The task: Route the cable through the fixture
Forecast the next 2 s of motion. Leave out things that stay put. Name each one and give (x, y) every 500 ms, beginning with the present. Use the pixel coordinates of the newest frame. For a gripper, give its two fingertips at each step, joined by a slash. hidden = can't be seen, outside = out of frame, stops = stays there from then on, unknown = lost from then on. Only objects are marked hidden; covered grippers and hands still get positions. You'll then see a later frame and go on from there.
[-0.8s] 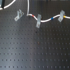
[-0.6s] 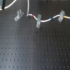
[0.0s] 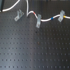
robot gripper: outside (25, 1)/(26, 1) (22, 1)/(24, 0) (20, 1)/(21, 0) (18, 3)/(19, 2)

